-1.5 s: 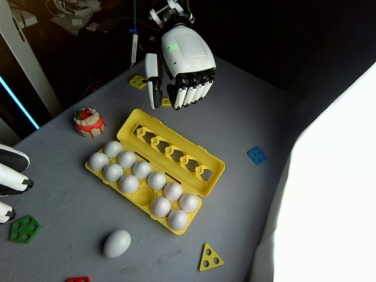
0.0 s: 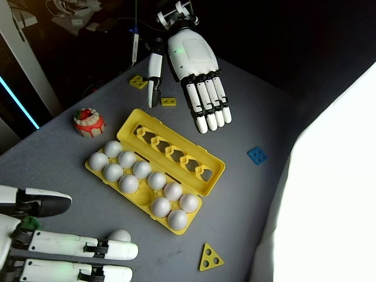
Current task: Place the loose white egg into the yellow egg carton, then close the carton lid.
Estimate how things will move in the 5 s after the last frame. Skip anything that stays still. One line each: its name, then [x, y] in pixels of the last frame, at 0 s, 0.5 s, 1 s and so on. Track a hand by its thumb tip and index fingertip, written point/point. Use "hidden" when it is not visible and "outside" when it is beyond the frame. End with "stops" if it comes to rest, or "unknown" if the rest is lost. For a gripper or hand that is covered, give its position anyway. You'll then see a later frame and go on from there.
white egg: [117, 244] hidden hidden hidden [117, 244] [117, 244] [117, 244] [118, 244] [119, 243] [120, 240] [122, 236]
left robot hand: [71, 201]/[137, 251] [87, 209]/[145, 247] [104, 217]/[154, 243] [120, 224]/[162, 239] [114, 227]/[159, 246] [109, 226]/[155, 249] [110, 224]/[154, 246] [112, 227]/[154, 248] [114, 231]/[153, 250] [116, 229]/[151, 245] [119, 226]/[150, 239]
right robot hand: [151, 107]/[203, 133] [156, 106]/[210, 131] [160, 105]/[216, 130] [165, 103]/[223, 128] [164, 105]/[218, 131] [162, 106]/[213, 132] [162, 106]/[212, 133] [161, 106]/[212, 133] stops

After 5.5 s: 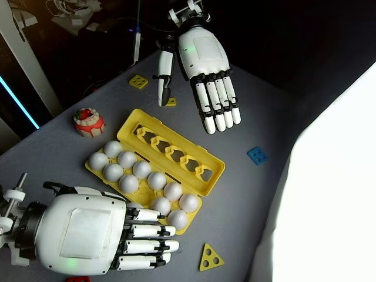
white egg: [131, 217] [137, 197] hidden hidden hidden hidden hidden [145, 196] [145, 196] [145, 196] [140, 197]
left robot hand: [128, 206]/[159, 217] [130, 185]/[161, 195] [136, 180]/[164, 186] [142, 174]/[172, 186] [143, 171]/[171, 183] [141, 172]/[178, 191] [138, 174]/[185, 200] [136, 175]/[192, 208] [108, 195]/[167, 239] [80, 215]/[142, 270] [76, 206]/[140, 261]
right robot hand: [161, 106]/[211, 133] [159, 106]/[210, 134] [159, 106]/[210, 134] [159, 107]/[210, 135] [157, 106]/[210, 135] [157, 107]/[210, 135] [156, 107]/[209, 136] [155, 107]/[208, 136] [156, 111]/[204, 139] [157, 115]/[201, 142] [154, 119]/[196, 146]

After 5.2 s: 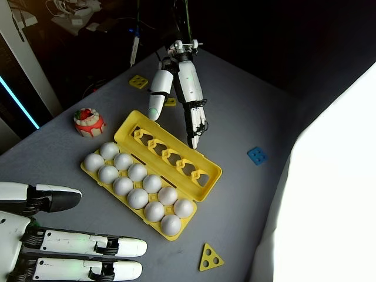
left robot hand: [81, 195]/[146, 247] [81, 192]/[146, 245] [81, 190]/[147, 241] [81, 188]/[147, 237] [81, 188]/[146, 238] [81, 187]/[147, 237] [81, 186]/[147, 236] [81, 184]/[147, 233] [81, 184]/[147, 231] stops
right robot hand: [152, 120]/[193, 148] [151, 120]/[195, 153] [152, 120]/[196, 152] [159, 120]/[201, 148] [153, 120]/[193, 148] [145, 119]/[188, 151] [136, 117]/[183, 154] [140, 119]/[186, 157] [146, 116]/[186, 154] [146, 115]/[191, 151] [159, 115]/[200, 150]

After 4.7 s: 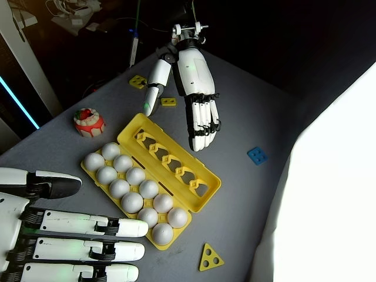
white egg: [132, 203] [132, 203] [132, 203] [132, 203] [129, 205] [122, 209] stops
yellow egg carton: [150, 180] [150, 180] [150, 180] [150, 180] [148, 182] [144, 186] [138, 188] [133, 193] [131, 195] [129, 196] [128, 197]
right robot hand: [146, 116]/[195, 150] [167, 115]/[204, 149] [181, 118]/[205, 150] [186, 122]/[194, 155] [186, 120]/[192, 157] [176, 113]/[187, 161] [140, 104]/[169, 162] [80, 95]/[120, 163] [61, 99]/[101, 164] [42, 104]/[82, 165] [26, 108]/[67, 166]

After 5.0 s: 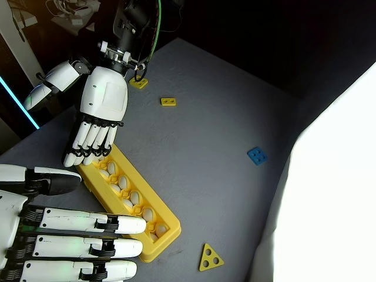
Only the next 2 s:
right robot hand: [26, 108]/[67, 166] [34, 107]/[79, 170] [70, 110]/[117, 169] [96, 110]/[143, 165] [116, 109]/[163, 161]

